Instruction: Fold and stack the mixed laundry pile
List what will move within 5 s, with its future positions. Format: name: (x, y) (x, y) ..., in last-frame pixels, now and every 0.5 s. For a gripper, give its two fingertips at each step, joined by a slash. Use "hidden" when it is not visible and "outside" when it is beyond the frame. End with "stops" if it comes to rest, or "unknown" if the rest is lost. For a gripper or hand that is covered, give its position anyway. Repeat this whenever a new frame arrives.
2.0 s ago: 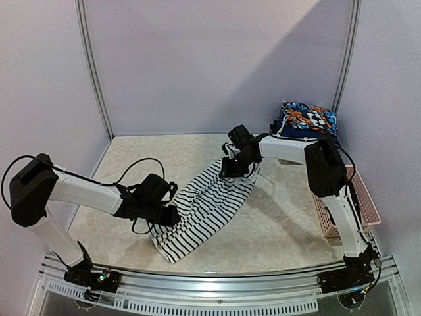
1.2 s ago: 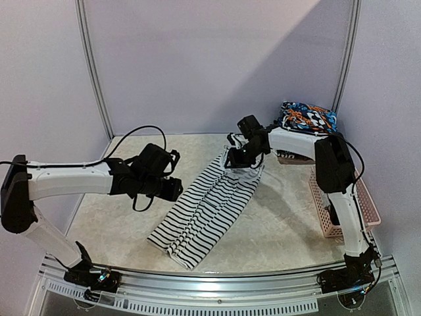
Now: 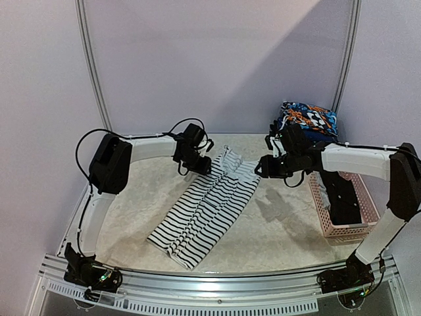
black-and-white striped tank top: (206, 208) (205, 208) (199, 203) (191, 198) (188, 199) (188, 199) (188, 199) (188, 199) (188, 200) (190, 202) (191, 203)
robot's left gripper: (202, 170)/(210, 172) (209, 169)/(209, 169) (201, 165)/(201, 165) (175, 163)/(175, 163) (165, 170)/(172, 168) (153, 183)/(163, 181) (149, 201)/(161, 203) (144, 211)/(156, 213) (142, 212)/(154, 214) (152, 225)/(162, 230) (154, 241)/(163, 246)
robot's right gripper: (256, 171)/(266, 172) (255, 173)/(265, 174) (254, 178)/(265, 178) (248, 177)/(259, 178) (232, 187)/(243, 186) (220, 217)/(231, 214) (212, 241)/(223, 237) (204, 252)/(214, 248) (204, 250)/(207, 250) (215, 255)/(216, 255) (217, 256)/(217, 256)

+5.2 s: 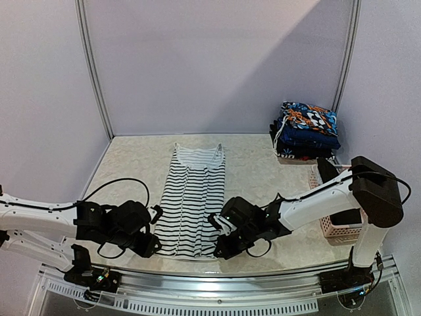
black-and-white striped tank top: (191, 203) (191, 203) (195, 204) (198, 204) (201, 203) (202, 196) (201, 187) (200, 182) stops
robot's left gripper: (152, 243)/(161, 248) (148, 250)/(156, 254) (156, 255)/(156, 255) (168, 259)/(168, 259) (168, 247)/(168, 247) (169, 234)/(169, 234) (164, 216)/(164, 216) (164, 199)/(164, 199) (168, 179)/(168, 179) stops
robot's right gripper: (217, 256)/(217, 256) (216, 256)/(217, 256) (218, 256)/(218, 256) (228, 257)/(229, 257) (241, 253)/(241, 253) (241, 236)/(241, 236) (238, 213)/(239, 213) (236, 194)/(237, 194) (236, 177)/(237, 177) (235, 175)/(235, 174) (231, 174)/(231, 174)

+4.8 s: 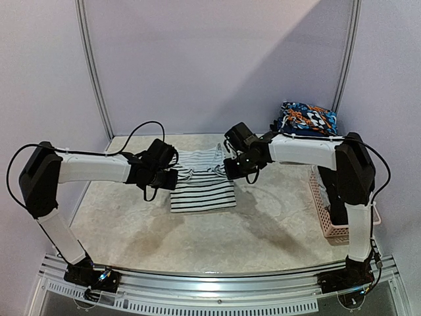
robot's left gripper: (170, 180)/(170, 180) (170, 180)/(170, 180) (170, 181)/(171, 181) (164, 169)/(175, 171) (172, 178)/(179, 179) (185, 186)/(190, 187) (187, 195)/(192, 196) (183, 199)/(188, 200) (180, 194)/(185, 195) (180, 196)/(185, 197) (179, 201)/(183, 202)
robot's right gripper: (232, 173)/(232, 173) (230, 174)/(231, 174) (228, 175)/(232, 174) (229, 166)/(241, 165) (217, 171)/(222, 170) (208, 188)/(212, 187) (210, 176)/(214, 176) (221, 171)/(225, 171) (229, 168)/(234, 168) (223, 184)/(227, 184) (229, 201)/(232, 201)

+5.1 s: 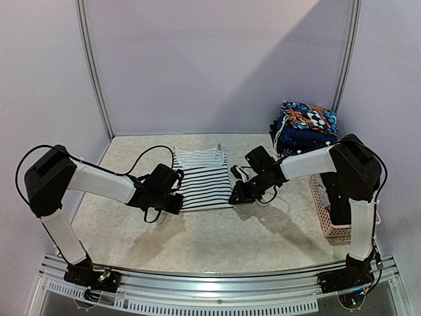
robot's left gripper: (177, 203)/(182, 204) (177, 204)/(182, 205) (176, 201)/(180, 203) (173, 204)/(178, 206) (170, 214)/(175, 215) (163, 213)/(171, 215) (162, 215)/(171, 218) (168, 219)/(177, 222) (174, 218)/(179, 219) (179, 218)/(179, 218) (179, 219)/(179, 219)
robot's right gripper: (230, 202)/(233, 202) (230, 203)/(233, 203) (232, 207)/(235, 207) (230, 206)/(233, 206) (231, 212)/(234, 212) (233, 217)/(241, 216) (233, 215)/(242, 215) (232, 215)/(238, 215) (232, 215)/(236, 215) stops

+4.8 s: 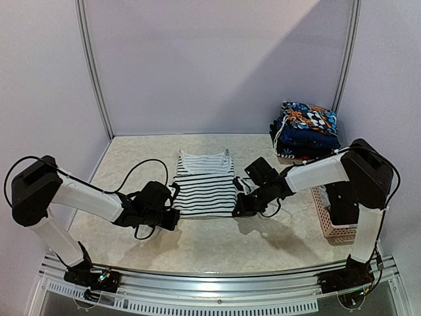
black-and-white striped tank top: (205, 186) (205, 188) (205, 190) (206, 193) (206, 195) (207, 196) (208, 196) (209, 194) (209, 191) (210, 185) (209, 182)
robot's left gripper: (179, 218)/(179, 218) (179, 220)/(179, 220) (179, 220)/(179, 220) (178, 224)/(178, 224) (176, 225)/(176, 225) (177, 220)/(177, 220) (178, 222)/(178, 222) (179, 211)/(179, 211) (178, 198)/(178, 198) (176, 179)/(176, 179) (176, 173)/(176, 173)
robot's right gripper: (233, 215)/(234, 215) (234, 216)/(235, 216) (237, 219)/(237, 219) (238, 222)/(238, 222) (241, 221)/(241, 221) (243, 215)/(243, 215) (245, 215)/(246, 215) (248, 202)/(248, 202) (246, 182)/(247, 182) (241, 160)/(241, 160) (236, 152)/(236, 152)

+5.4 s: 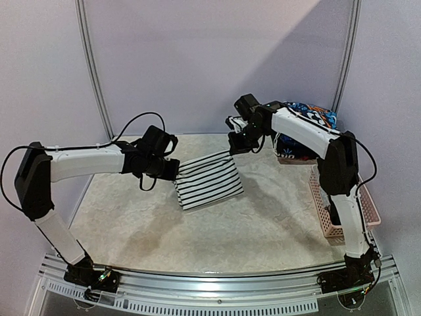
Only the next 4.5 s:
robot's left gripper: (175, 172)/(175, 172) (175, 173)/(175, 173) (175, 173)/(175, 173) (174, 174)/(174, 174) (172, 179)/(172, 179) (168, 176)/(174, 177) (161, 166)/(173, 168) (168, 166)/(178, 168) (176, 175)/(184, 177) (170, 176)/(178, 178)
robot's right gripper: (233, 153)/(233, 153) (230, 154)/(230, 154) (230, 153)/(230, 153) (227, 157)/(227, 157) (225, 157)/(229, 157) (227, 152)/(236, 152) (232, 142)/(242, 142) (229, 148)/(236, 148) (226, 164)/(230, 165) (230, 176)/(235, 177)

